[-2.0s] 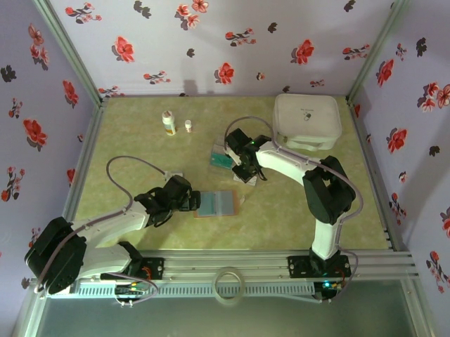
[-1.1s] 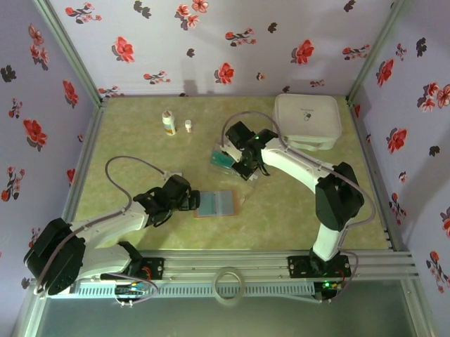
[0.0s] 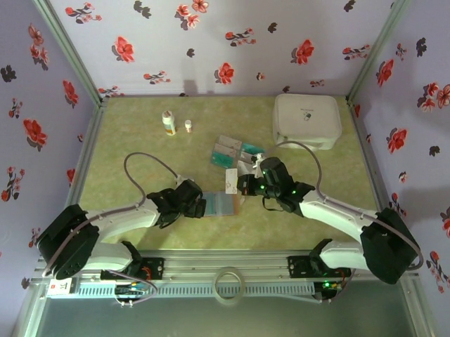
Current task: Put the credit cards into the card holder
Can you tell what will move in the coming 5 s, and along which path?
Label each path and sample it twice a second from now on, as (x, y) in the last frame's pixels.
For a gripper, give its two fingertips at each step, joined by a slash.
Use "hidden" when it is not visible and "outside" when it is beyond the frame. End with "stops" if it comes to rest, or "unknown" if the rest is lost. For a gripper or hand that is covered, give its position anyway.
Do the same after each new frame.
white patterned credit card: (231, 181) (227, 186) (222, 191) (220, 193) (219, 194) (218, 197) (217, 199) (218, 202) (217, 204) (214, 204) (213, 204)
robot's right gripper: (237, 182)/(237, 182) (231, 187)/(231, 187) (228, 191)/(228, 191) (225, 193)/(225, 193) (225, 195)/(225, 195) (224, 197)/(224, 197) (225, 200)/(225, 200) (225, 202)/(225, 202) (225, 204)/(225, 204) (221, 204)/(221, 204) (219, 199)/(226, 200)

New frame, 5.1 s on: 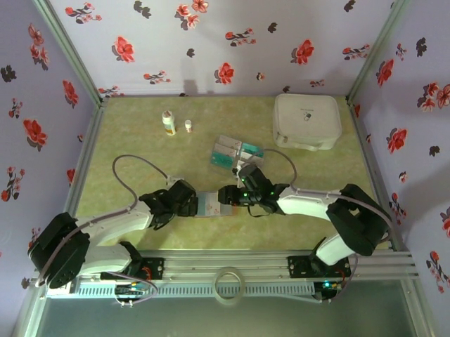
white patterned credit card: (213, 204) (213, 204) (213, 204) (210, 204) (208, 204) (206, 204) stops
robot's left gripper: (166, 201)/(191, 202) (160, 203)/(185, 203) (161, 202)/(186, 203) (163, 201)/(188, 202) (164, 201)/(189, 202) (164, 200)/(189, 201) (160, 198)/(186, 197) (161, 200)/(185, 201) (162, 199)/(187, 200) (163, 199)/(187, 200) (158, 195)/(183, 194)
robot's right gripper: (219, 196)/(227, 197) (227, 197)/(227, 197) (222, 199)/(222, 199) (218, 200)/(218, 200) (211, 199)/(211, 199) (208, 198)/(208, 198) (213, 200)/(213, 200) (214, 201)/(214, 201) (211, 201)/(211, 201) (208, 202)/(208, 202) (208, 198)/(209, 198)

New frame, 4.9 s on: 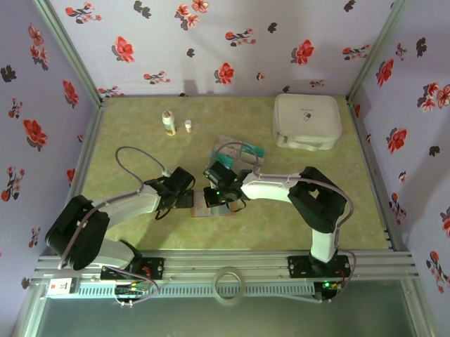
robot's right gripper: (209, 201)/(209, 201) (213, 194)/(220, 193) (227, 197)/(236, 197) (225, 196)/(235, 196) (223, 197)/(233, 196) (218, 197)/(227, 197) (216, 197)/(225, 197) (220, 192)/(230, 192) (220, 195)/(229, 195) (213, 196)/(222, 196) (200, 195)/(208, 195)

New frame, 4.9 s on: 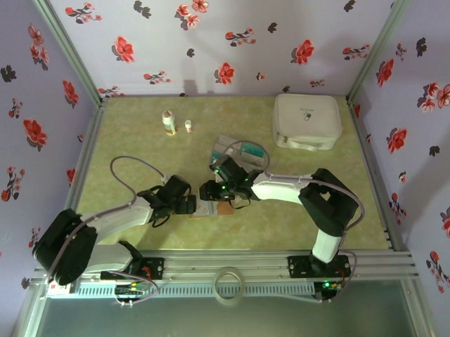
teal credit card: (222, 160) (222, 160) (222, 160) (222, 160) (222, 160) (222, 160) (222, 160) (221, 160) (219, 158) (217, 155) (221, 175)
robot's left gripper: (166, 202)/(190, 202) (154, 196)/(179, 192) (153, 199)/(178, 194) (161, 200)/(185, 197) (164, 201)/(189, 200) (164, 201)/(189, 200) (165, 201)/(190, 199) (164, 202)/(189, 200) (164, 202)/(189, 201) (163, 201)/(188, 200) (171, 198)/(195, 201)
robot's right gripper: (202, 196)/(210, 196) (193, 199)/(201, 199) (191, 190)/(200, 190) (219, 151)/(229, 149) (224, 157)/(231, 153) (221, 156)/(228, 152) (222, 159)/(227, 156) (223, 159)/(225, 157) (221, 157)/(221, 157) (218, 154)/(218, 154) (225, 174)/(225, 174)

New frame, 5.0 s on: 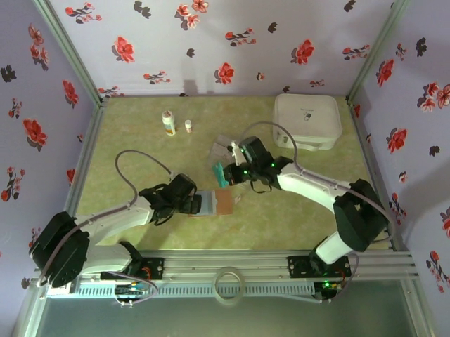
teal credit card: (221, 175) (224, 183) (216, 186) (218, 190) (218, 192) (219, 192) (224, 189) (228, 187) stops
robot's left gripper: (170, 198)/(195, 201) (171, 201)/(195, 205) (169, 200)/(194, 204) (169, 200)/(193, 204) (168, 201)/(193, 204) (171, 199)/(196, 202) (179, 203)/(203, 204) (185, 206)/(209, 207) (193, 209)/(216, 210) (189, 205)/(213, 207) (181, 200)/(205, 201)
robot's right gripper: (225, 174)/(225, 174) (228, 184)/(228, 184) (221, 187)/(221, 187) (222, 192)/(222, 192) (223, 194)/(223, 194) (223, 194)/(223, 194) (229, 190)/(229, 190) (234, 188)/(234, 188) (238, 188)/(238, 188) (237, 189)/(237, 189) (234, 190)/(234, 190)

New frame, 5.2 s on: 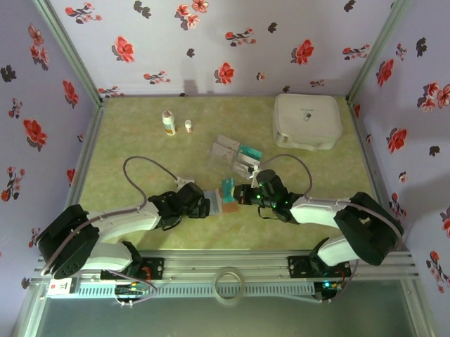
teal credit card: (229, 190) (226, 191) (225, 191) (223, 192) (220, 192) (218, 193) (218, 194) (218, 196) (218, 198) stops
robot's right gripper: (233, 191)/(233, 191) (231, 192)/(231, 192) (230, 193)/(230, 193) (228, 194)/(228, 194) (225, 193)/(225, 193) (224, 193)/(224, 193) (224, 195)/(224, 195) (224, 198)/(224, 198) (225, 199)/(225, 199) stops

